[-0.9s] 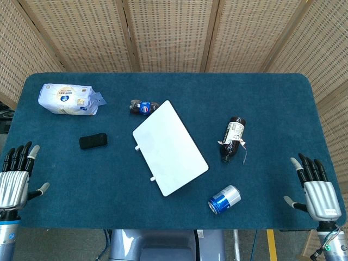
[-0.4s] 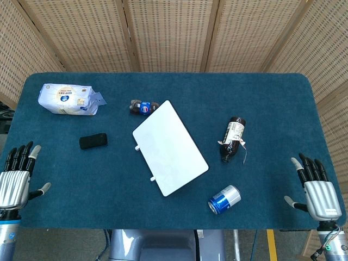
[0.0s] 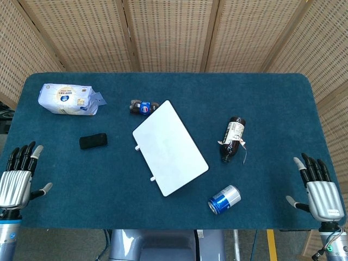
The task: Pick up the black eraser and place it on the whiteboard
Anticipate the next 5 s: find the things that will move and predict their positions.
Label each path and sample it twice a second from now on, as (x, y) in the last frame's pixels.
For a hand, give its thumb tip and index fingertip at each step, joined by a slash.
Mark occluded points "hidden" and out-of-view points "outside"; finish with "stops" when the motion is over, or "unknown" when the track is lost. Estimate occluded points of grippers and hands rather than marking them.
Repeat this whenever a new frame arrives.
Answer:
black eraser: (93, 141) (93, 141) (93, 141) (93, 141) (93, 141) (93, 141) (93, 141) (93, 141) (93, 141) (92, 140) (101, 135)
left robot hand: (51, 184)/(42, 146) (56, 183)/(47, 145) (66, 166)/(63, 133) (78, 156)/(79, 129) (88, 150)/(88, 128) (93, 150)/(94, 129) (94, 151)/(94, 130) (95, 152)/(96, 132) (97, 148)/(97, 133) (96, 148)/(97, 133) (104, 143)/(105, 127)

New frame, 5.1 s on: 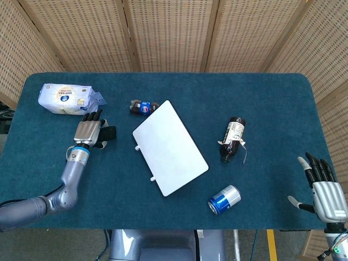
black eraser: (102, 134) (129, 130) (154, 133) (162, 142) (165, 143) (163, 142) (161, 141) stops
left robot hand: (106, 142)/(107, 126) (129, 140)/(134, 122) (151, 141)/(159, 125) (158, 150)/(167, 135) (163, 151)/(171, 136) (160, 151)/(169, 135) (158, 149)/(167, 134) (157, 149)/(169, 127) (151, 149)/(165, 119) (99, 161)/(103, 124) (66, 182)/(63, 144)
right robot hand: (288, 197)/(299, 158) (290, 197)/(301, 158) (292, 196)/(305, 157) (295, 195)/(309, 156) (295, 195)/(310, 156) (296, 195)/(310, 156) (296, 195)/(310, 156) (296, 195)/(310, 156) (296, 195)/(311, 155) (296, 195)/(310, 155) (294, 195)/(306, 156)

